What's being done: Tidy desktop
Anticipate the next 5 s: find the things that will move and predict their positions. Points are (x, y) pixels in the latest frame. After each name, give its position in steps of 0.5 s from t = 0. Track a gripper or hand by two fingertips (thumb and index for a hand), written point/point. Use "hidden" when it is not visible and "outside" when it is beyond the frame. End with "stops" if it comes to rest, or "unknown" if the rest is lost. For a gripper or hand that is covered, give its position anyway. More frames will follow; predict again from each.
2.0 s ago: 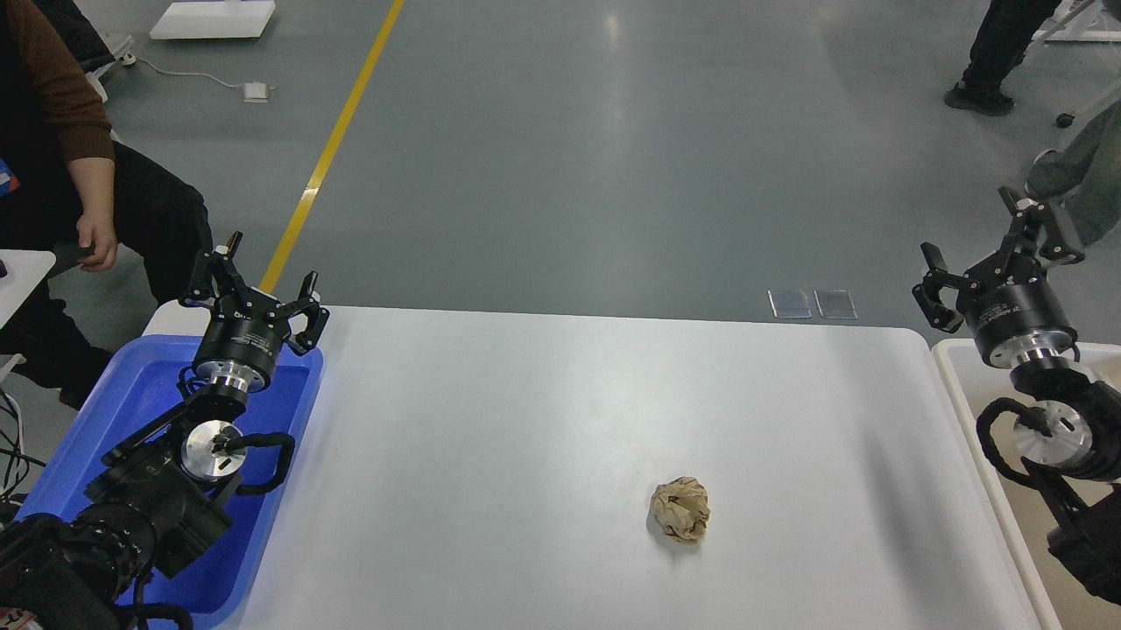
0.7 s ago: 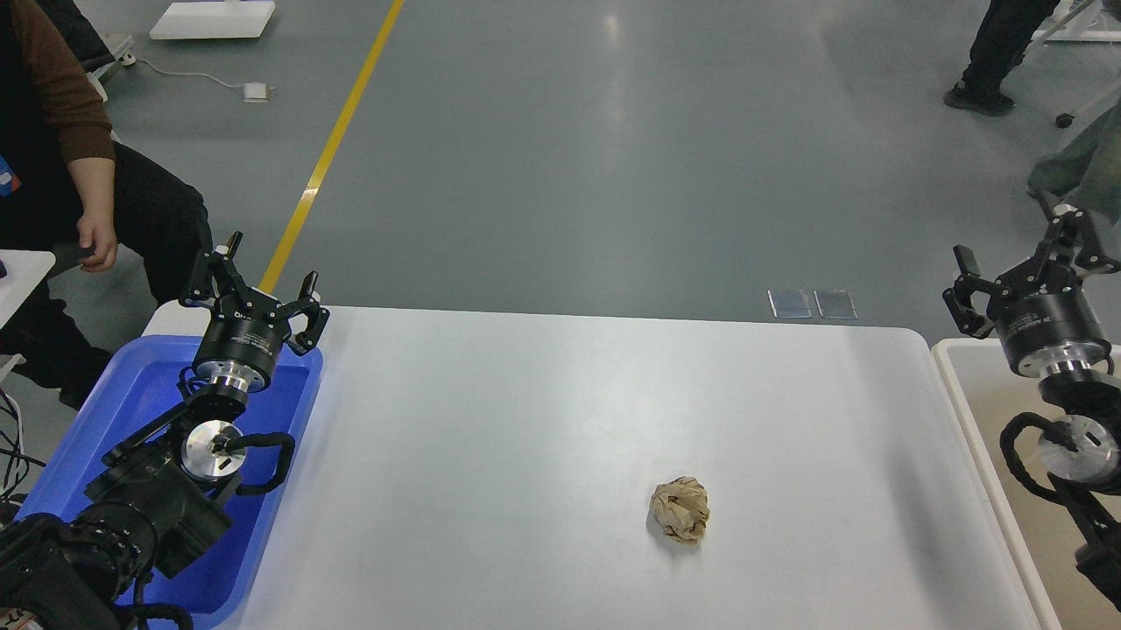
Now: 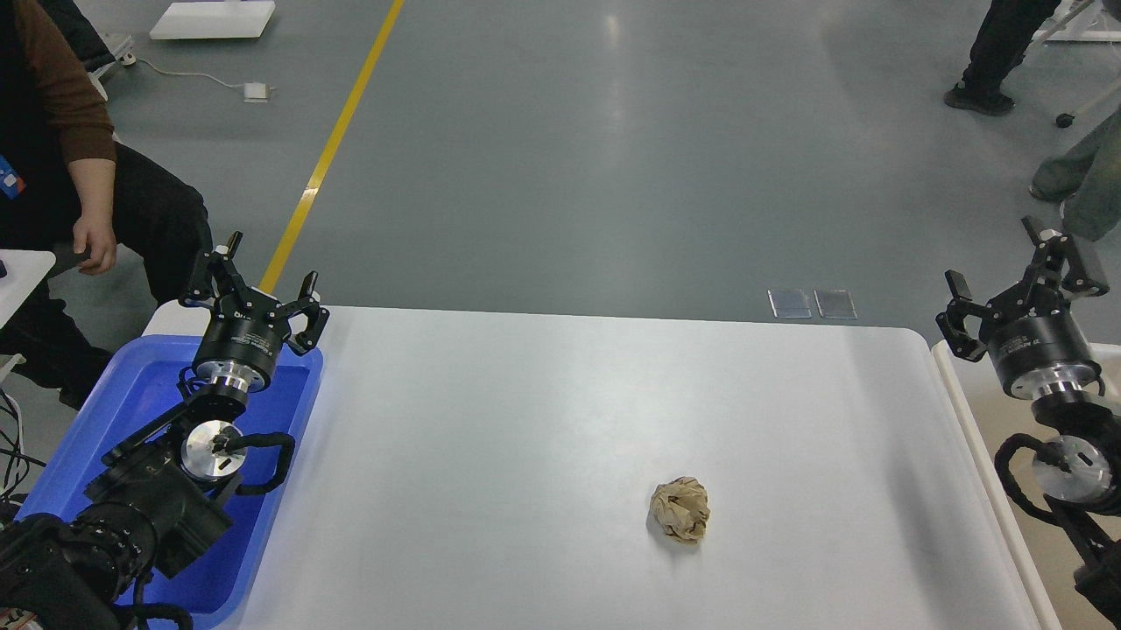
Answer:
human hand on the right: (77, 250)/(81, 270) (72, 263)/(84, 276) (73, 263)/(84, 275) (70, 266)/(82, 280) (70, 264)/(82, 278) (72, 264)/(82, 278) (70, 264)/(82, 278) (69, 264)/(81, 277) (63, 260)/(76, 273) (56, 244)/(69, 260) (51, 231)/(61, 250)
robot's right gripper: (1048, 219)/(972, 266) (968, 210)/(935, 270) (832, 199)/(868, 231) (705, 288)/(755, 265) (633, 404)/(676, 369) (629, 474)/(671, 441) (640, 491)/(682, 460) (647, 499)/(689, 469) (650, 509)/(686, 483) (650, 509)/(650, 509) (652, 494)/(652, 494)

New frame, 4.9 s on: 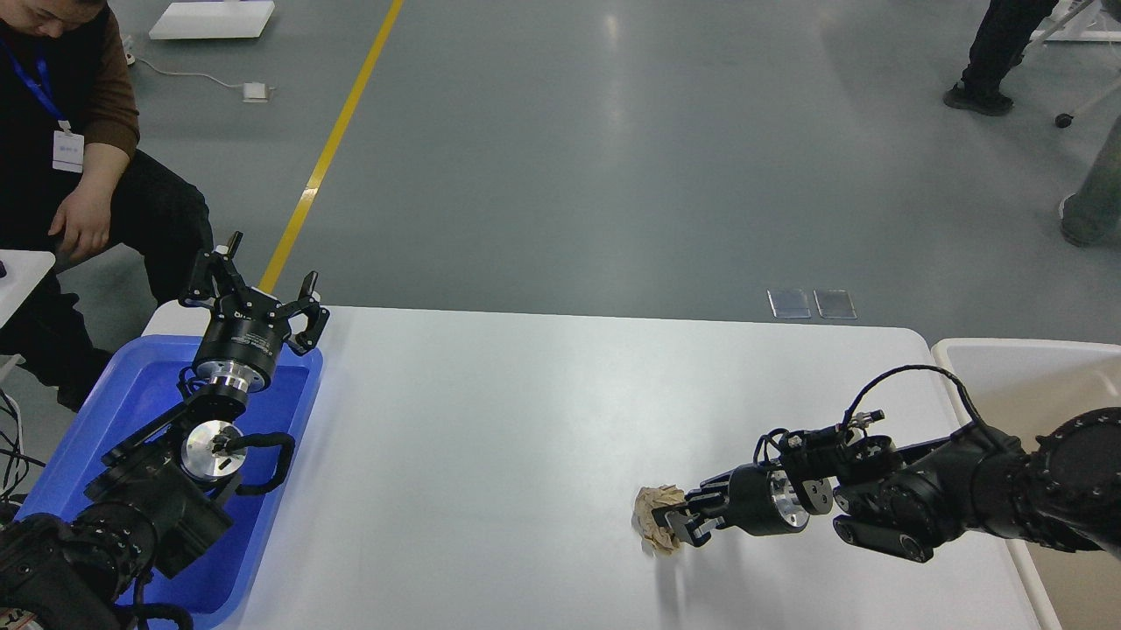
crumpled brown paper ball: (662, 518) (665, 411) (686, 295) (768, 171) (974, 114) hidden hidden hidden (1109, 478) (1086, 489) hidden
human hand on the left: outside (17, 243)/(5, 248) outside outside outside outside outside outside outside outside (100, 243)/(109, 264)
human hand on the right: (51, 233)/(61, 252) (52, 215)/(61, 234) (33, 197)/(41, 217) (18, 192)/(27, 212) (34, 212)/(45, 229) (77, 246)/(90, 258) (99, 263)/(113, 272) (100, 256)/(113, 267) (94, 253)/(107, 264) (90, 254)/(101, 266) (97, 268)/(104, 283)
robot's right gripper: (651, 502)/(651, 502) (651, 405)/(651, 405) (670, 291)/(670, 291) (759, 153)/(759, 153) (1027, 99)/(1027, 99) outside outside outside outside outside outside

